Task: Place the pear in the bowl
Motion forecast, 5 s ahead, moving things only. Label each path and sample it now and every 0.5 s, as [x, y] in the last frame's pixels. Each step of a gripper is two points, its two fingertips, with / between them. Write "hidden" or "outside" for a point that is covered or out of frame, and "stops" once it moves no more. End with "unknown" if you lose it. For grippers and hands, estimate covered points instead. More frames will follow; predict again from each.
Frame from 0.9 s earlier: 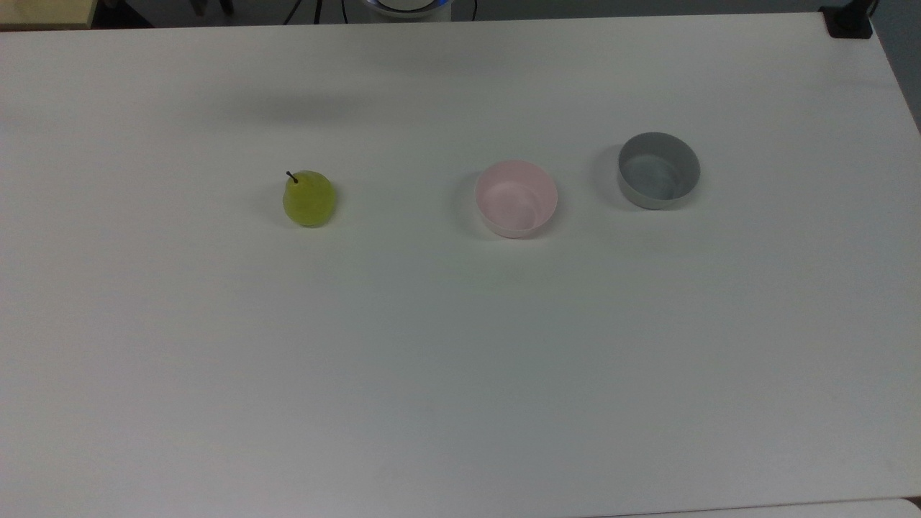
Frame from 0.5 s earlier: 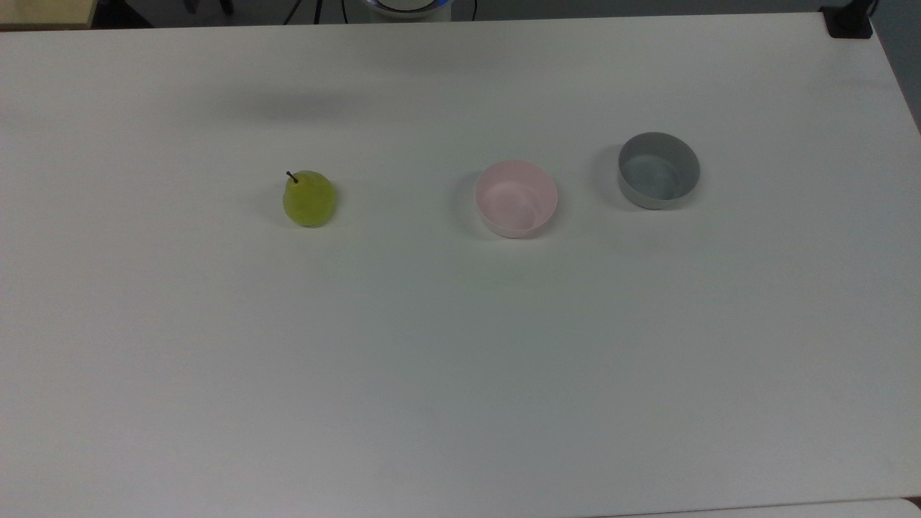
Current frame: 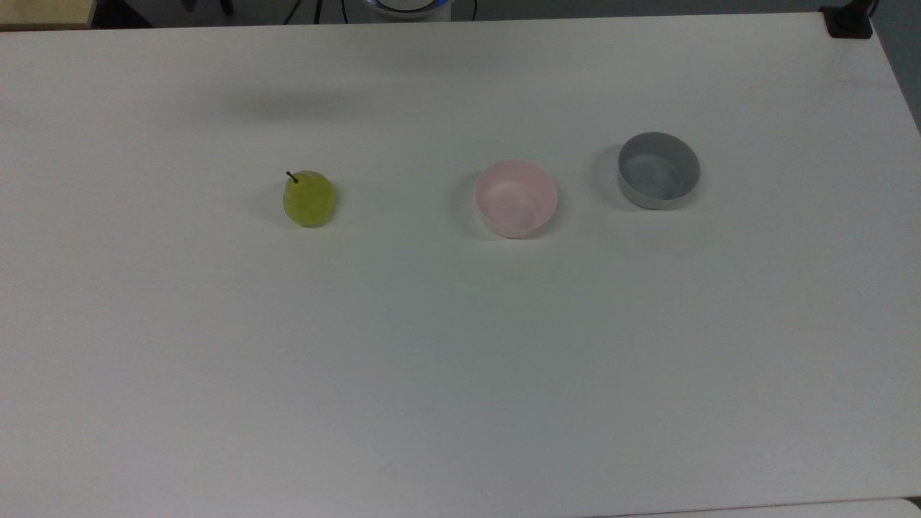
black robot gripper: [99, 14]/[190, 10] [99, 14]/[190, 9] [105, 16]/[195, 10] [117, 18]/[208, 11] [147, 24]/[237, 16] [213, 67]/[300, 60] [267, 139]/[345, 132] [276, 176]/[349, 169] [276, 192]/[344, 185] [280, 198]/[340, 190] [274, 188]/[330, 180]

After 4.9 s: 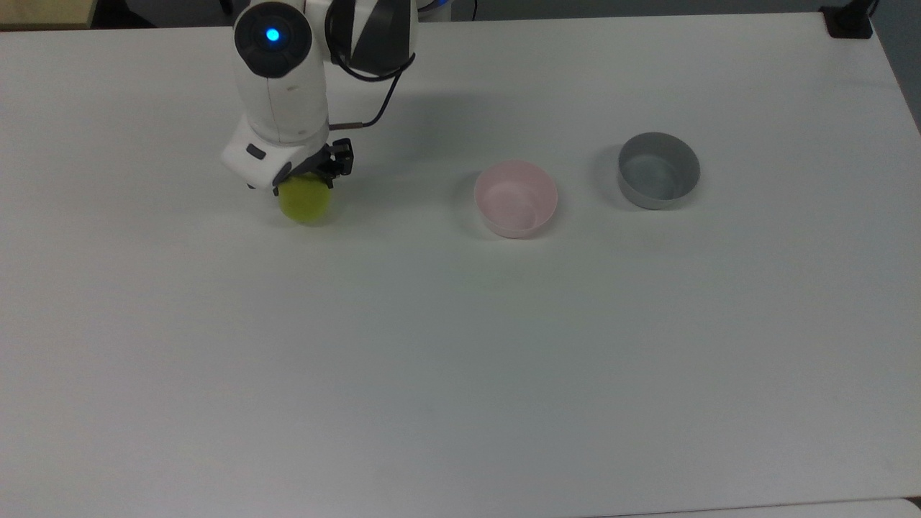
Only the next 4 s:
green pear: [304, 196] [296, 166] [384, 157] [483, 161] [515, 177] [520, 196] [515, 203] stops
black robot gripper: [276, 194]/[331, 186] [266, 167]/[325, 158] [354, 159]/[412, 148] [456, 166]/[509, 148] [490, 182]/[539, 164] [497, 197]/[543, 181] [495, 194]/[553, 174] [470, 169]/[540, 154] [353, 100]/[435, 101]

